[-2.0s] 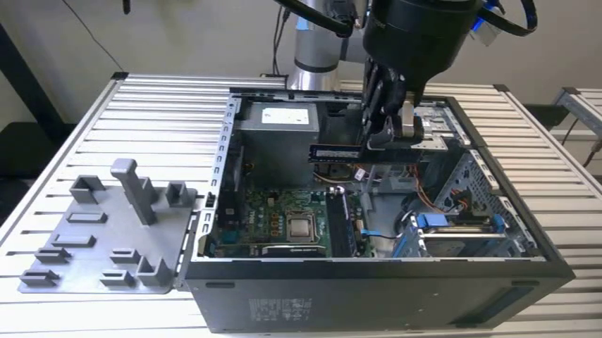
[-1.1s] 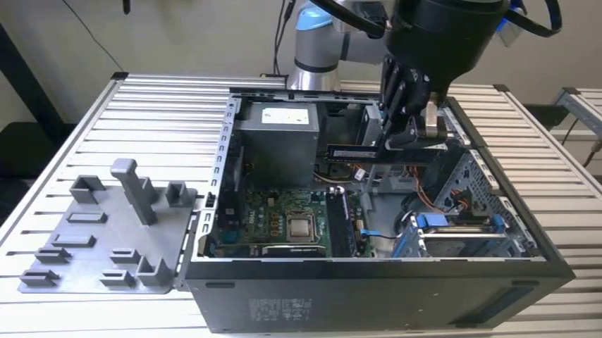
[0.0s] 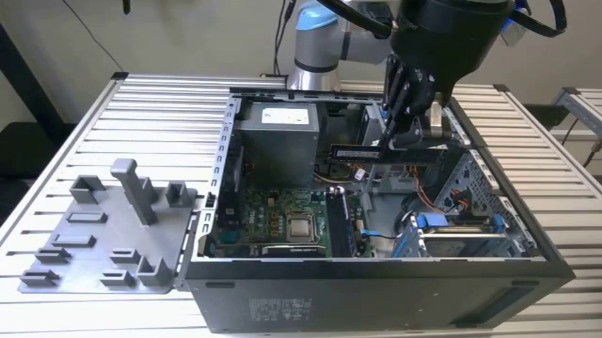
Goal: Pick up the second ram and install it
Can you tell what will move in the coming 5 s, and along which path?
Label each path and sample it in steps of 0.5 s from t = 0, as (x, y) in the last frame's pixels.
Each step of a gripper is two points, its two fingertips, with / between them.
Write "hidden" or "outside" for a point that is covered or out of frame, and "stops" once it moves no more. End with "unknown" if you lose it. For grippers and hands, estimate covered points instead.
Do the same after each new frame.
black RAM stick: (387, 155) (387, 153) (385, 150) (384, 146) (382, 144) (377, 136) (373, 132) (370, 128) (368, 123) (367, 118) (365, 114)
gripper: (386, 152)/(387, 155) (386, 151)/(387, 154) (385, 149)/(386, 151) (384, 145)/(384, 147) (382, 140)/(382, 142) (378, 134)/(379, 136) (372, 130)/(373, 132) (370, 127)/(370, 129) (368, 122)/(368, 124) (366, 117)/(366, 119) (364, 112)/(365, 114)

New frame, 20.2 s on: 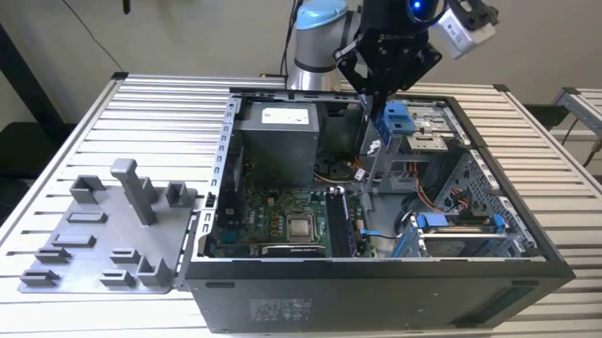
black RAM stick: (375, 115) (375, 116) (376, 120) (376, 127) (377, 129) (377, 130) (377, 131) (377, 131) (376, 132) (375, 136) (374, 140)
gripper: (375, 112)/(372, 113) (374, 113)/(371, 114) (374, 116)/(371, 116) (375, 120)/(372, 120) (375, 123)/(372, 123) (375, 123)/(372, 123) (375, 124)/(372, 124) (375, 126)/(372, 126) (375, 127)/(372, 127) (375, 128)/(372, 128) (373, 131)/(370, 131)

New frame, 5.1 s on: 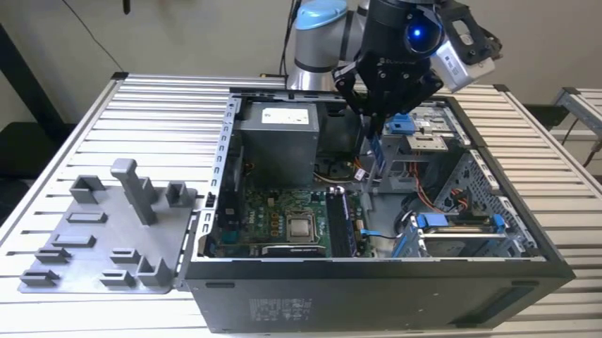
black RAM stick: (373, 141) (373, 143) (372, 146) (371, 148) (371, 150) (370, 153) (370, 156) (370, 159) (369, 162) (368, 166) (368, 169)
gripper: (373, 132)/(370, 132) (373, 137)/(370, 137) (373, 140)/(370, 140) (373, 140)/(370, 140) (372, 142)/(369, 142) (372, 145)/(369, 145) (371, 148)/(368, 148) (371, 151)/(368, 151) (370, 154)/(367, 154) (369, 156)/(366, 156) (368, 158)/(365, 158)

